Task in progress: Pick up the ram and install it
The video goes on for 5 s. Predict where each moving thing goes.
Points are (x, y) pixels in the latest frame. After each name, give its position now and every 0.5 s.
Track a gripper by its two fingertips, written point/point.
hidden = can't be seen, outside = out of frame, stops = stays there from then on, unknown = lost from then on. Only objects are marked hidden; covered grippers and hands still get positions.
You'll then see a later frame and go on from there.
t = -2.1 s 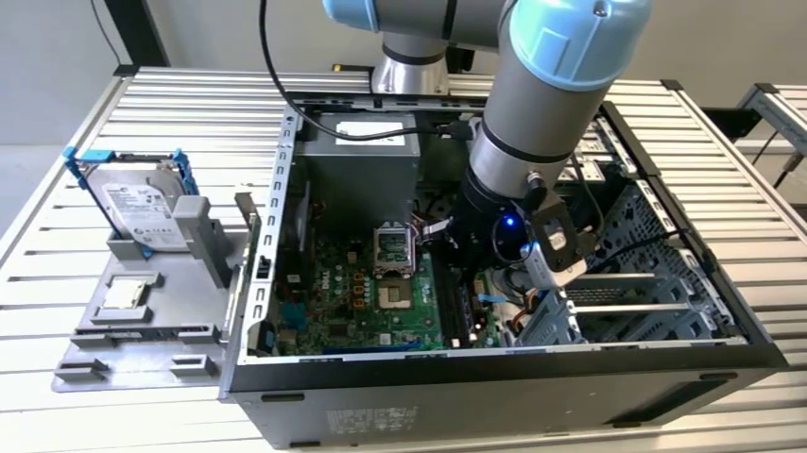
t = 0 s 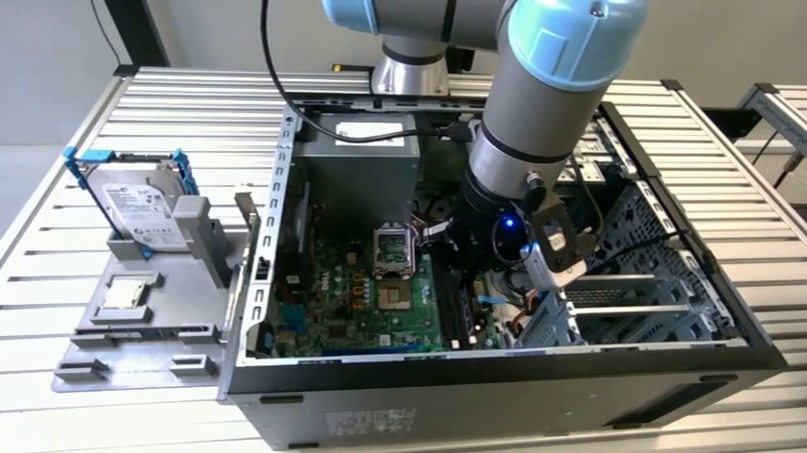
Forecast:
gripper: (465, 283)/(465, 283) (464, 285)/(464, 285) (463, 285)/(463, 285) (500, 280)/(430, 278) (504, 270)/(432, 268) (471, 270)/(464, 270) (467, 270)/(467, 270) (467, 270)/(467, 270) (467, 270)/(467, 270) (466, 264)/(466, 264) (465, 263)/(465, 263)

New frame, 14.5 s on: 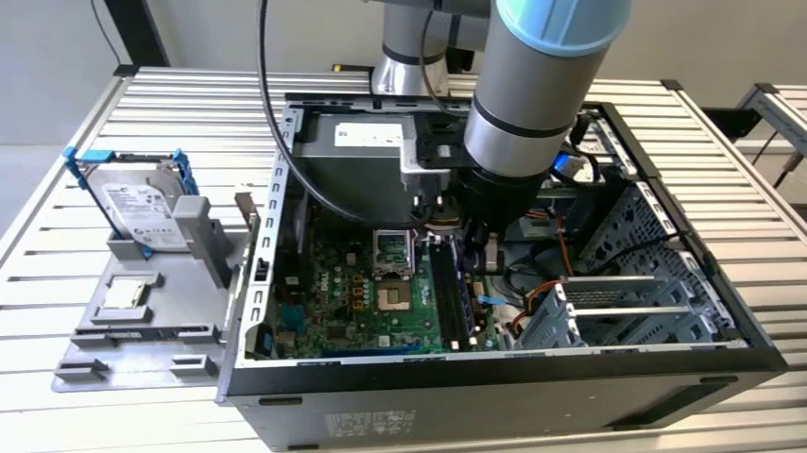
gripper: (467, 267)/(467, 267) (467, 269)/(467, 269) (465, 274)/(465, 274) (467, 267)/(467, 267) (470, 259)/(470, 259) (473, 250)/(473, 250) (473, 254)/(473, 254) (473, 259)/(473, 259) (472, 264)/(472, 264) (470, 269)/(470, 269) (468, 273)/(468, 273)

